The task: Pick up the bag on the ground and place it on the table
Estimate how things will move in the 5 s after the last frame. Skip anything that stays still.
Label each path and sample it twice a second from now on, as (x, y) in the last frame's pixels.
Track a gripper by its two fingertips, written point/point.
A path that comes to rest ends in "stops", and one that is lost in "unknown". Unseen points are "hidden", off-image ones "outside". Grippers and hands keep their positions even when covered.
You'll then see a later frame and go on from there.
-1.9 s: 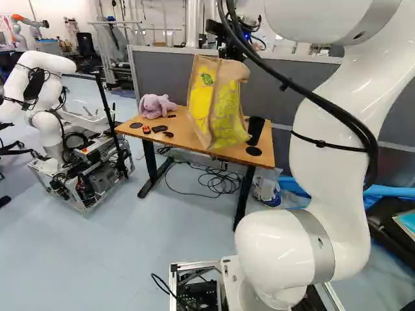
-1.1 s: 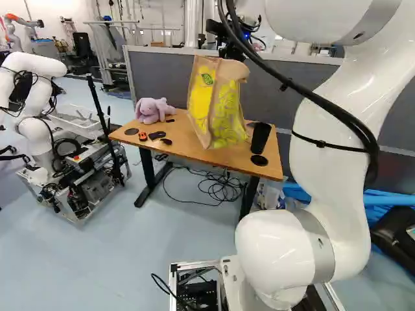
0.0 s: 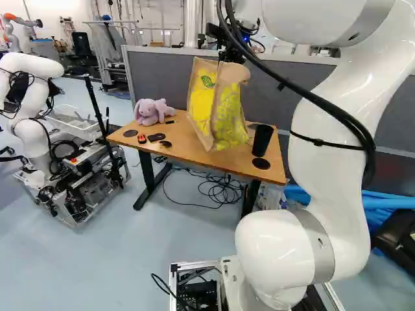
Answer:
jute bag with yellow lemon print: (217, 104) (220, 112) (217, 114) (212, 115) (210, 119) (208, 123) stops
robot's right gripper: (219, 95)/(221, 96) (221, 104)/(222, 104) (219, 104)/(220, 104) (213, 105)/(214, 105) (212, 113)/(214, 113) (212, 118)/(214, 118) (211, 119)/(212, 120) (203, 116)/(220, 117) (202, 108)/(223, 109) (202, 101)/(223, 102) (203, 94)/(224, 94)

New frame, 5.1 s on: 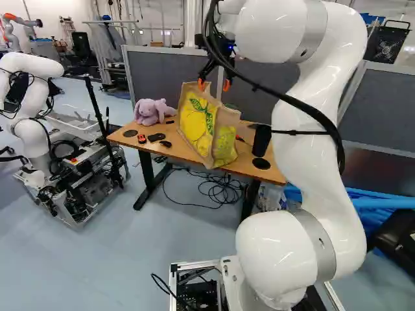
jute bag with yellow lemon print: (208, 126) (208, 126) (208, 124) (206, 120) (205, 115) (205, 110) (204, 106) (204, 102) stops

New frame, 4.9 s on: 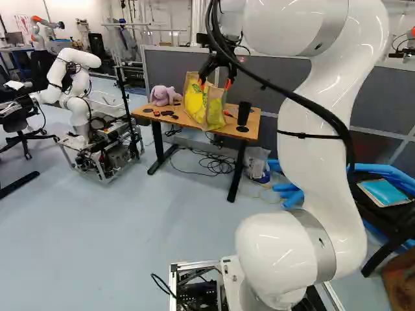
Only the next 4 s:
robot's right gripper: (203, 92)/(226, 91) (204, 97)/(227, 95) (206, 103)/(229, 101) (208, 111)/(231, 108) (210, 118)/(234, 115) (212, 126)/(237, 123) (213, 132)/(240, 130) (214, 136)/(242, 135) (215, 139)/(243, 138)

